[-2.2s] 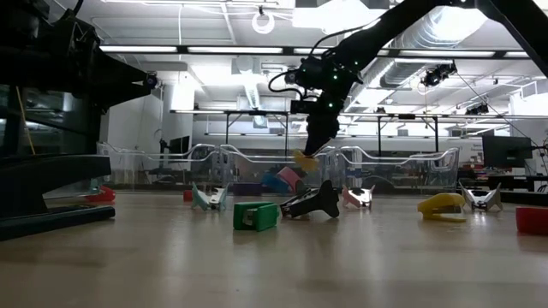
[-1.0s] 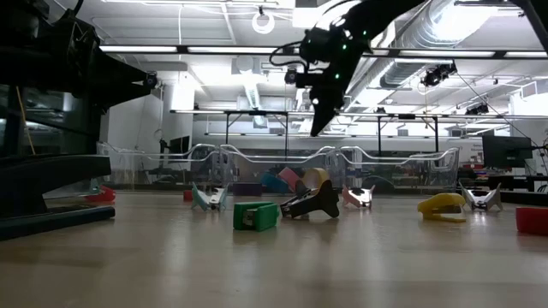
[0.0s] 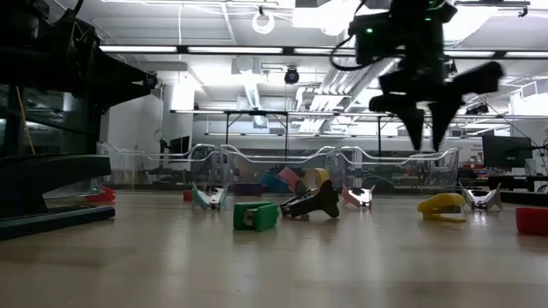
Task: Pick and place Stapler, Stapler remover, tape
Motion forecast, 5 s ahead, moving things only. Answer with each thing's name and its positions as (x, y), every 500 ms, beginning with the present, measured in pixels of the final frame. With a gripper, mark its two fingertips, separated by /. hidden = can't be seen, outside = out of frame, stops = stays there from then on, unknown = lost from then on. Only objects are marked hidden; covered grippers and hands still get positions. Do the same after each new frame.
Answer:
beige staple remover: (481, 198) (481, 198) (481, 198) (481, 198) (481, 198) (473, 198) (434, 169) (407, 148) (385, 147) (377, 167) (379, 173)
robot's right gripper: (436, 149)/(420, 150) (481, 166)/(453, 167) (499, 177)/(450, 179) (506, 194)/(458, 197) (509, 204)/(467, 206) (492, 206)/(468, 206) (449, 176)/(436, 176) (392, 137)/(387, 137) (384, 150)/(386, 150) (371, 178)/(377, 179) (369, 184)/(377, 185)

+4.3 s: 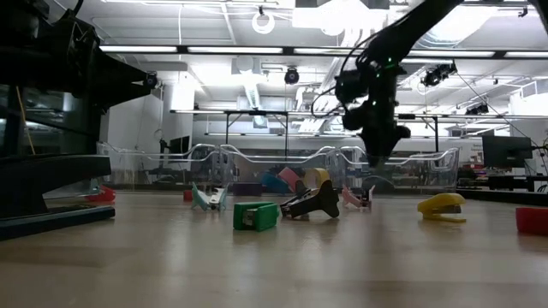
beige staple remover: (377, 164) (379, 170) (380, 176) (382, 182) stops
robot's right gripper: (374, 167)/(379, 168) (370, 184)/(377, 185) (364, 180)/(378, 182) (367, 172)/(382, 174) (362, 162)/(381, 164) (358, 130)/(360, 136) (377, 119)/(351, 126) (379, 135)/(349, 144) (363, 150)/(385, 155) (353, 175)/(386, 174) (341, 203)/(377, 200)

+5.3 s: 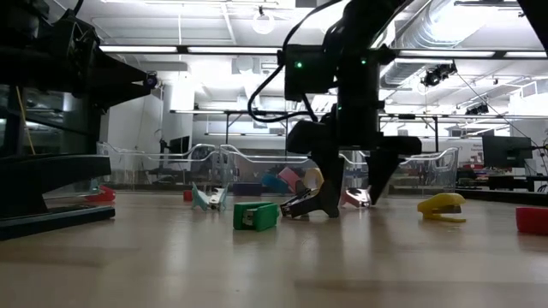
pink staple remover: (355, 197) (355, 198) (358, 180) (362, 154) (371, 159) (380, 165) (391, 169) (406, 169) (408, 188) stops
robot's right gripper: (340, 207)/(373, 204) (347, 207)/(365, 205) (354, 192)/(362, 192) (350, 144)/(357, 145) (377, 145)/(382, 145) (375, 168)/(379, 167) (385, 174)/(392, 173) (403, 174)/(410, 172) (401, 174)/(413, 172) (392, 169)/(403, 167) (375, 147)/(380, 146)

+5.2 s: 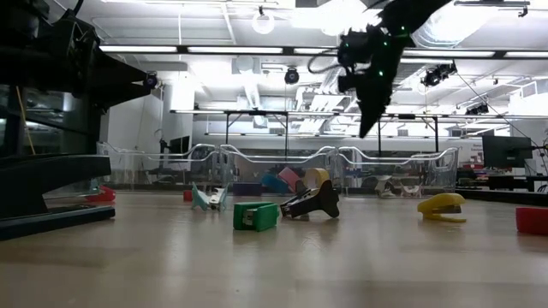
black staple remover: (312, 201) (312, 201) (312, 201) (312, 201) (312, 201) (312, 201) (308, 202) (303, 200) (327, 180) (369, 147) (385, 130)
robot's right gripper: (361, 138)/(361, 138) (342, 127)/(332, 126) (316, 130)/(298, 129) (324, 147)/(282, 150) (332, 192)/(288, 190) (339, 206)/(295, 203) (328, 208)/(303, 204) (319, 206)/(309, 205) (321, 197)/(320, 197) (379, 155)/(381, 155) (396, 127)/(400, 126)

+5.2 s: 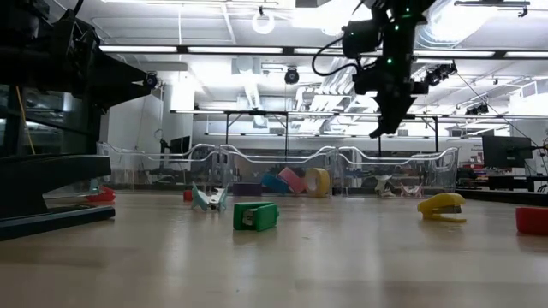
black staple remover: (384, 127) (371, 147) (367, 166) (369, 176) (371, 182) stops
robot's right gripper: (389, 131)/(393, 131) (367, 150)/(372, 151) (366, 175)/(372, 175) (369, 176)/(379, 176) (369, 175)/(382, 175) (369, 155)/(382, 156) (382, 121)/(394, 125) (394, 92)/(406, 99) (419, 75)/(430, 84) (469, 84)/(477, 94) outside

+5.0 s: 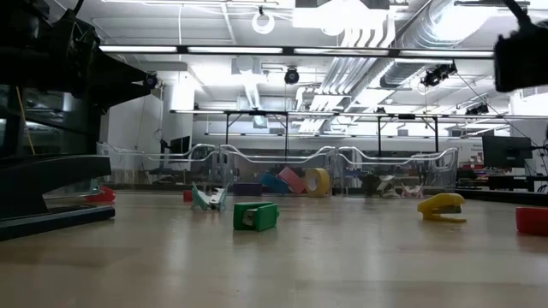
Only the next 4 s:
robot's right gripper: outside outside outside (522, 176)/(542, 184) (523, 196)/(540, 201) (536, 225)/outside (522, 228)/(538, 226) (537, 245)/(545, 241) (546, 247)/outside

